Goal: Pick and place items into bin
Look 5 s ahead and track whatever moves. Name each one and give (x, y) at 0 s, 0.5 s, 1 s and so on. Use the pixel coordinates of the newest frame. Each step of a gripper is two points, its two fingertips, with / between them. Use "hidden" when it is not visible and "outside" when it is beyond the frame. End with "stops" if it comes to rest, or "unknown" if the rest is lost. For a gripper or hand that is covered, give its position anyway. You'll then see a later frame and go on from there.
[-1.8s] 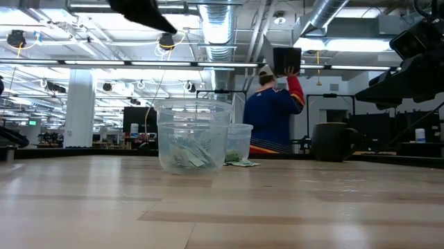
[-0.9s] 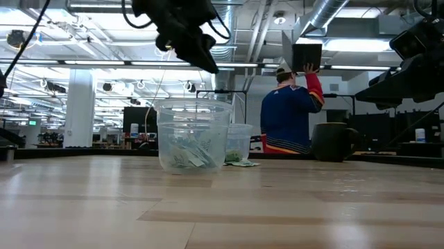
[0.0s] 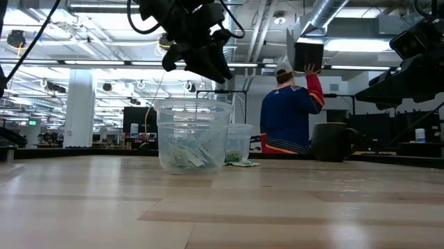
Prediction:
robot's left gripper: (231, 77)/(224, 81) (237, 71)/(232, 72) (233, 83)/(228, 84) (226, 90)/(218, 96) (231, 85)/(222, 93) (228, 88)/(219, 95) (226, 95)/(217, 103) (227, 117)/(217, 124) (224, 130)/(213, 137) (225, 139)/(213, 145) (228, 142)/(217, 148)

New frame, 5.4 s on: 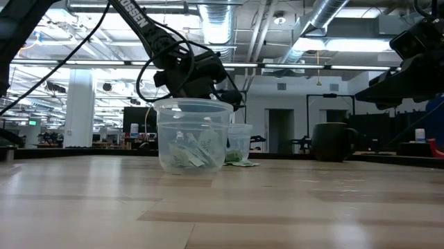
small green packet: (232, 156) (232, 156) (232, 157) (227, 158) (223, 158) (226, 158) (230, 155) (234, 139) (239, 115) (233, 115) (225, 123)
robot's left gripper: (228, 146)/(216, 152) (229, 149)/(218, 156) (228, 152)/(217, 158) (226, 156)/(216, 162) (221, 159)/(221, 160) (221, 157)/(221, 157) (224, 146)/(224, 146) (227, 133)/(227, 133) (233, 110)/(233, 110) (230, 99)/(230, 99) (227, 103)/(227, 103)

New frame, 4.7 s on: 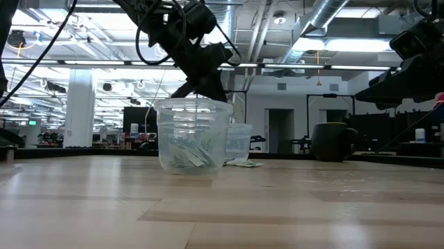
small green packet: (229, 118) (222, 127) (221, 139) (221, 151) (221, 158) (221, 158) (221, 158) (221, 158) (221, 159) (224, 159) hidden
robot's left gripper: (227, 102)/(227, 102) (227, 103)/(225, 105) (222, 108)/(214, 114) (221, 116)/(212, 122) (216, 124)/(206, 129) (218, 135)/(209, 141) (215, 149)/(205, 154) (214, 156)/(204, 161) (214, 159)/(205, 163) (211, 162)/(207, 163) (212, 160)/(212, 160)

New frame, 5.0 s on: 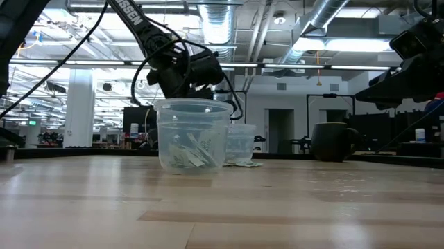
small green packet: hidden (226, 158) (225, 140) (230, 119) (231, 109) hidden hidden hidden hidden hidden hidden
robot's left gripper: (212, 160)/(212, 160) (217, 148)/(217, 148) (221, 125)/(221, 125) (229, 102)/(229, 102) (231, 93)/(231, 93) (231, 96)/(231, 96) (226, 103)/(221, 106) (225, 110)/(220, 113) (210, 124)/(204, 127) (209, 145)/(201, 148) (213, 150)/(205, 153)

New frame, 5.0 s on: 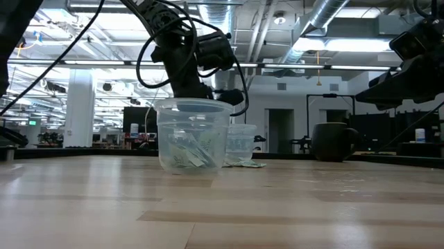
robot's left gripper: (213, 150)/(205, 153) (218, 149)/(204, 154) (222, 154)/(207, 159) (222, 153)/(207, 159) (221, 159)/(207, 165) (221, 161)/(206, 166) (211, 165)/(208, 166) (210, 166)/(210, 166) (209, 158)/(209, 158) (210, 150)/(210, 150) (216, 148)/(208, 151)

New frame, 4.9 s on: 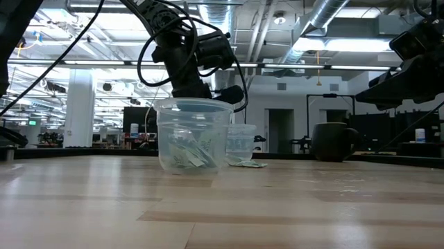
small green packet: hidden hidden hidden hidden hidden hidden hidden hidden hidden (253, 111) (244, 97)
robot's left gripper: (213, 149)/(209, 150) (221, 147)/(203, 153) (220, 146)/(204, 153) (222, 157)/(206, 164) (215, 165)/(199, 170) (205, 170)/(196, 172) (195, 173)/(195, 173) (205, 162)/(205, 162) (219, 149)/(219, 149) (244, 117)/(244, 117) (244, 89)/(244, 89)

